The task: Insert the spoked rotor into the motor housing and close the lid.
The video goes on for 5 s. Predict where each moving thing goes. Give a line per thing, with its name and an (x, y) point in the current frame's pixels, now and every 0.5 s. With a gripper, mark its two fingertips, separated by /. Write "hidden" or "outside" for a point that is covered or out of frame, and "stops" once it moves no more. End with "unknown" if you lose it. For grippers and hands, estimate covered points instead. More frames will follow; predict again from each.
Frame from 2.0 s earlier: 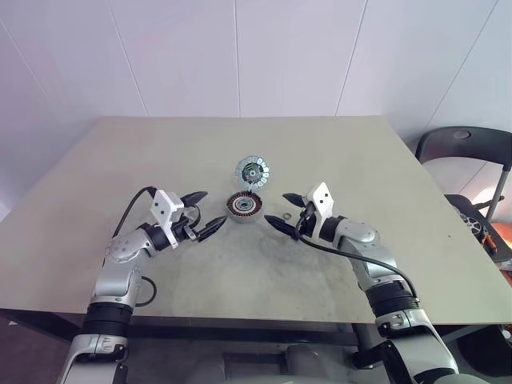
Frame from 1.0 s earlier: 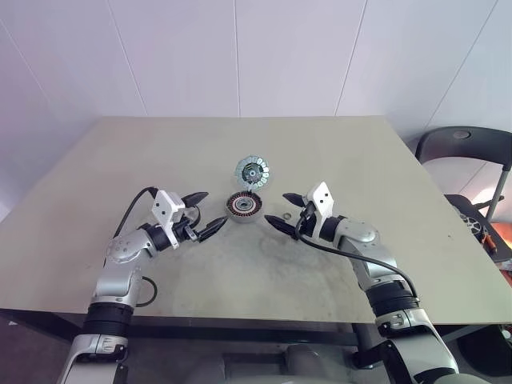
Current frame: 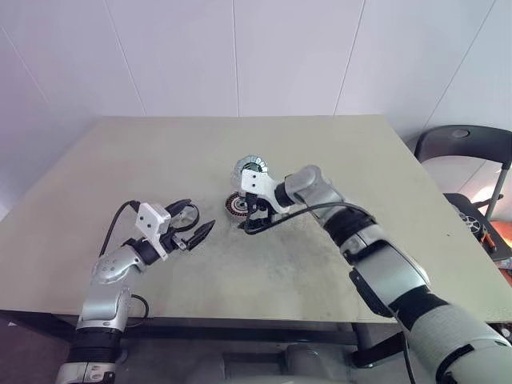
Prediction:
motor housing with copper windings: (244, 206) (244, 206) (244, 206) (244, 206) (244, 206) (244, 207) (242, 209) (240, 214) (241, 221) (244, 227) (246, 233)
round lid with circuit board: (252, 173) (252, 173) (252, 173) (252, 173) (252, 173) (250, 173) (244, 174) (237, 177) (234, 182) (232, 190) (230, 197)
right gripper: (245, 200)/(238, 227) (245, 195)/(241, 223) (242, 197)/(238, 226) (239, 198)/(235, 227) (239, 198)/(236, 228) (239, 198)/(237, 225) (240, 200)/(236, 224) (242, 205)/(240, 229) (245, 206)/(243, 231) (249, 200)/(244, 225) (252, 194)/(246, 220)

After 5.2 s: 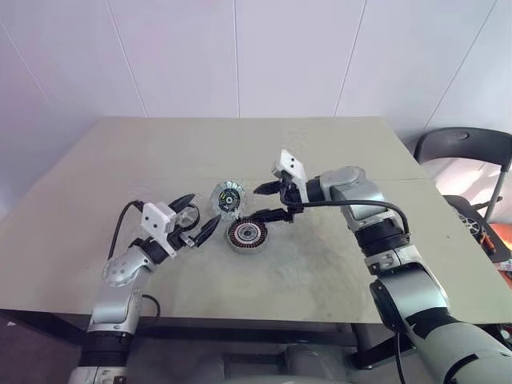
small metal ring: hidden (287, 216) (287, 216) (287, 216) (280, 207) (259, 210) (246, 234) stops
left gripper: (195, 194)/(221, 214) (198, 194)/(224, 214) (201, 195)/(226, 215) (203, 196)/(227, 217) (202, 198)/(226, 219) (196, 203)/(219, 224) (191, 208)/(214, 229) stops
right gripper: (254, 192)/(246, 218) (271, 190)/(259, 213) (283, 202)/(268, 221) (289, 210)/(278, 222) (281, 203)/(277, 208) (261, 205)/(257, 211) (246, 229)/(243, 235) (244, 229)/(241, 234) (247, 227)/(244, 233) (252, 223)/(249, 232) (250, 223)/(246, 233)

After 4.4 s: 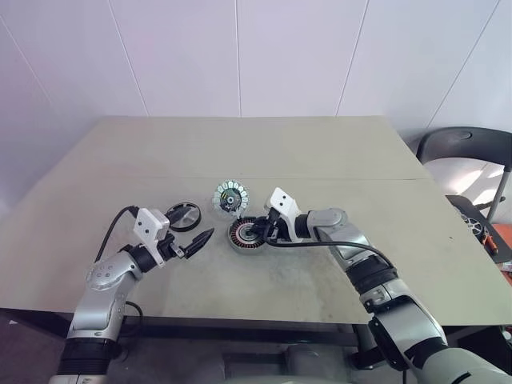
left gripper: (191, 208)/(214, 228) (191, 208)/(215, 228) (191, 208)/(215, 228) (192, 207)/(215, 228) (192, 207)/(216, 228) (192, 206)/(217, 226) (193, 206)/(217, 227) (191, 208)/(216, 228) (182, 217)/(205, 229) (176, 220)/(185, 219) (187, 208)/(191, 211)

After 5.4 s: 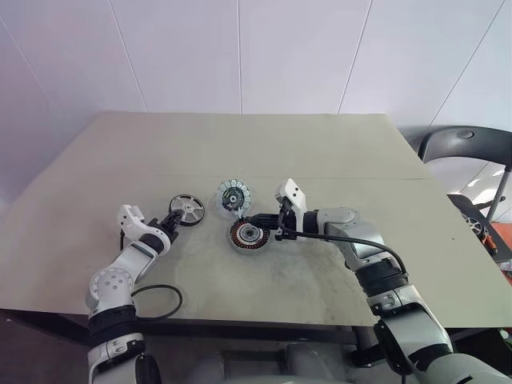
spoked rotor: (186, 210) (190, 170) (242, 201) (249, 224) (249, 225) (249, 226) (250, 229) (250, 233) stops
left gripper: (179, 210)/(182, 214) (180, 174)/(183, 178) (231, 201)/(234, 205) (239, 222)/(242, 226) (240, 223)/(242, 227) (240, 224)/(242, 228) (241, 220)/(241, 227) (229, 199)/(230, 204) (246, 205)/(248, 209) (262, 215)/(263, 219) (254, 225)/(256, 229)
right gripper: (248, 218)/(247, 222) (268, 218)/(267, 221) (280, 232)/(280, 236) (285, 238)/(284, 242) (285, 238)/(284, 242) (284, 238)/(284, 241) (283, 238)/(283, 241) (284, 238)/(283, 241) (276, 238)/(276, 242) (273, 239)/(272, 242) (270, 238)/(270, 242)

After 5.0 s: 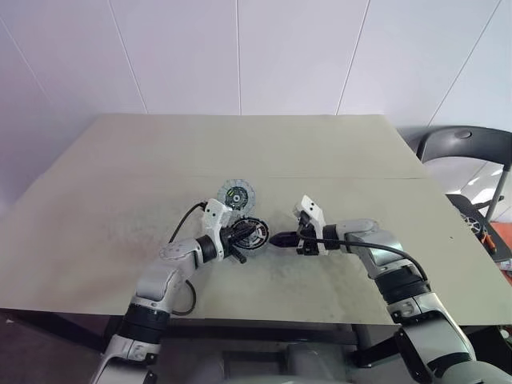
round lid with circuit board: (236, 198) (238, 198) (238, 198) (240, 197) (247, 194) (265, 196) (278, 200) (280, 201) (279, 201) (268, 204) (251, 223)
left gripper: (254, 225)/(256, 229) (234, 209)/(236, 213) (208, 213)/(211, 216) (203, 214)/(204, 217) (204, 213)/(206, 216) stops
right gripper: (270, 238)/(270, 242) (259, 226)/(258, 237) (268, 228)/(264, 255) (265, 228)/(262, 259) (260, 221)/(258, 248) (257, 222)/(254, 247) (252, 226)/(246, 259) (261, 214)/(255, 239) (283, 202)/(280, 213) (270, 192)/(270, 197) (251, 226)/(250, 230)

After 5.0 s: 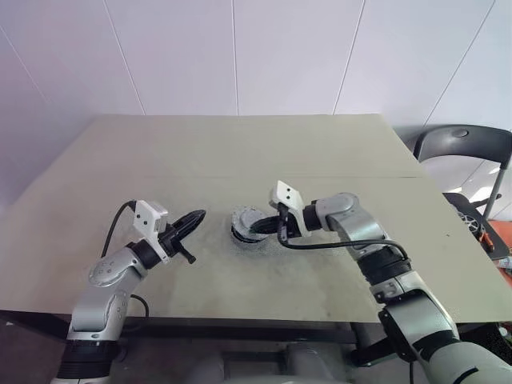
left gripper: (204, 210)/(206, 213) (204, 210)/(206, 213) (204, 210)/(206, 213) (204, 211)/(206, 214) (205, 211)/(207, 215) (206, 213)/(208, 216) (211, 211)/(213, 215) (231, 200)/(233, 203) (245, 216)/(247, 219) (250, 219)/(252, 222) (253, 221)/(254, 224)
right gripper: (251, 226)/(250, 230) (249, 214)/(242, 232) (254, 211)/(243, 236) (252, 211)/(242, 231) stops

